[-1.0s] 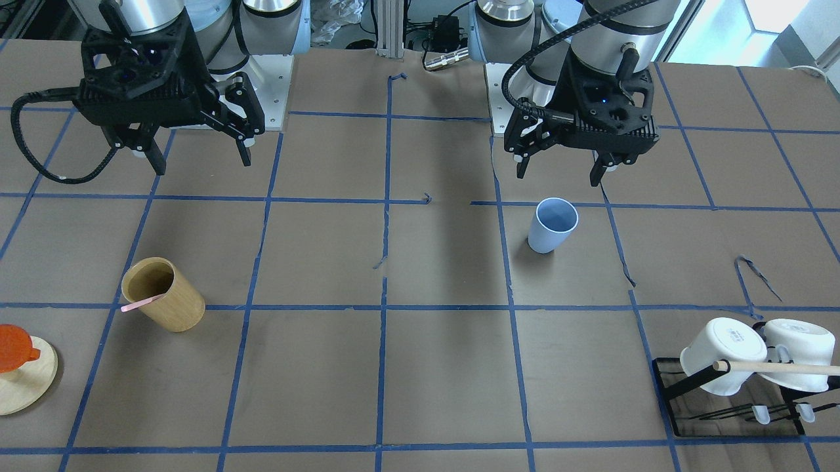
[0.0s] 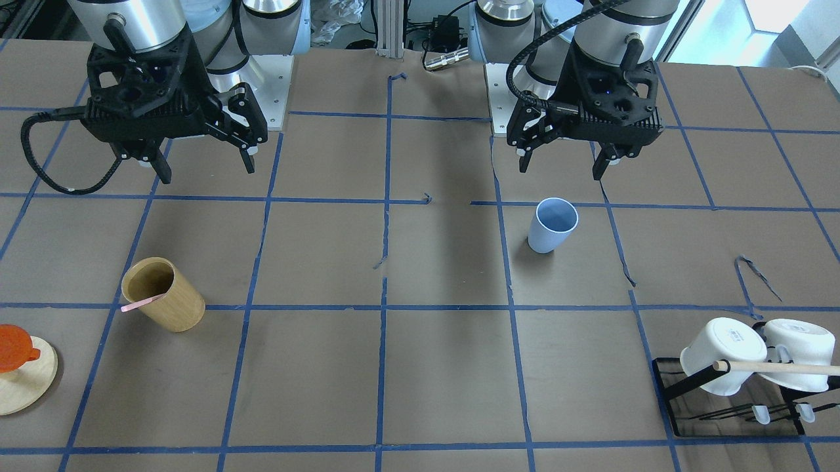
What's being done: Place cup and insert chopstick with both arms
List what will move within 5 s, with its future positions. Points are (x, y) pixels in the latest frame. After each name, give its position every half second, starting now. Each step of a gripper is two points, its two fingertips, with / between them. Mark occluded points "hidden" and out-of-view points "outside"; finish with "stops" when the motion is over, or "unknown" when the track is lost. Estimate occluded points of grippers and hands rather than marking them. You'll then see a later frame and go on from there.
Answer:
light blue cup: (553, 224) (553, 224) (553, 224) (553, 224) (547, 236) (538, 255) (478, 303) (438, 310) (409, 301) (385, 292) (385, 292)
robot's left gripper: (591, 175)/(525, 169) (590, 173)/(527, 168) (578, 201)/(527, 200) (559, 212)/(516, 210) (542, 218)/(529, 217) (530, 241)/(528, 241) (465, 285)/(463, 285) (393, 335)/(390, 335) (365, 290)/(363, 290) (372, 295)/(352, 293) (417, 285)/(361, 282)
robot's right gripper: (249, 169)/(173, 178) (249, 170)/(173, 179) (246, 171)/(169, 180) (234, 169)/(156, 176) (196, 188)/(117, 192) (164, 253)/(87, 253) (158, 297)/(84, 301) (169, 297)/(100, 305) (164, 289)/(105, 298) (164, 299)/(113, 306) (160, 298)/(124, 302)

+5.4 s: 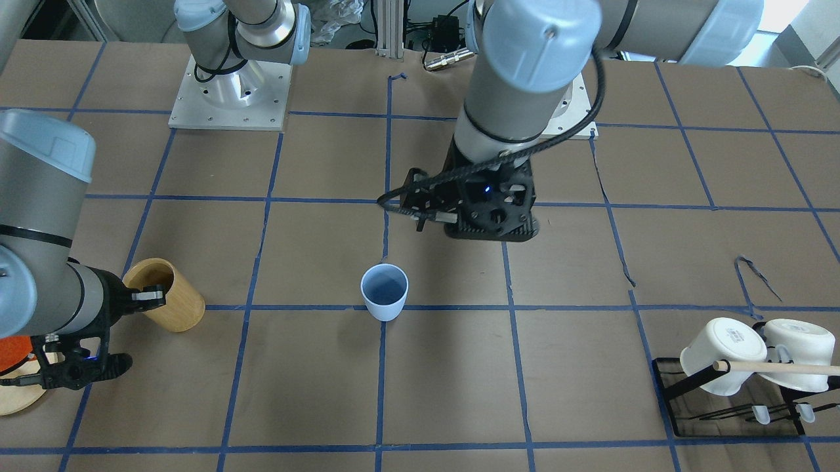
pink chopstick: hidden (134, 282) (192, 270) (293, 250) (368, 238) (375, 246) (374, 259) (381, 265) (396, 262) stops
robot's left gripper: (488, 227)/(424, 224) (555, 187)/(492, 181) (580, 167)/(517, 164) (589, 168)/(526, 166) (589, 170)/(526, 168) (590, 168)/(527, 166) stops
robot's right gripper: (142, 302)/(135, 303) (114, 292)/(107, 292) (161, 247)/(153, 249) (316, 222)/(309, 223) (371, 225)/(365, 226) (375, 230)/(369, 231) (370, 242)/(364, 243) (378, 255)/(344, 259) (278, 250)/(233, 256) (196, 210)/(142, 218) (217, 172)/(157, 181)

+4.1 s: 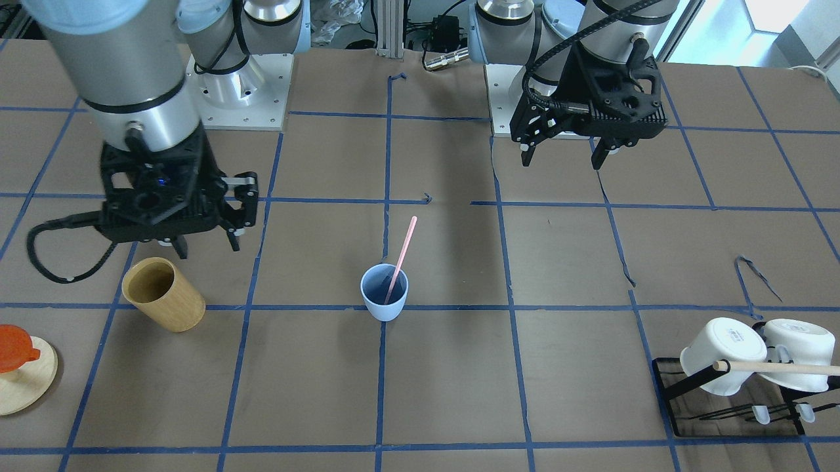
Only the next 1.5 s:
robot's right gripper: (241, 245)/(194, 252) (198, 198)/(143, 206) (225, 170)/(161, 179) (224, 167)/(147, 170)

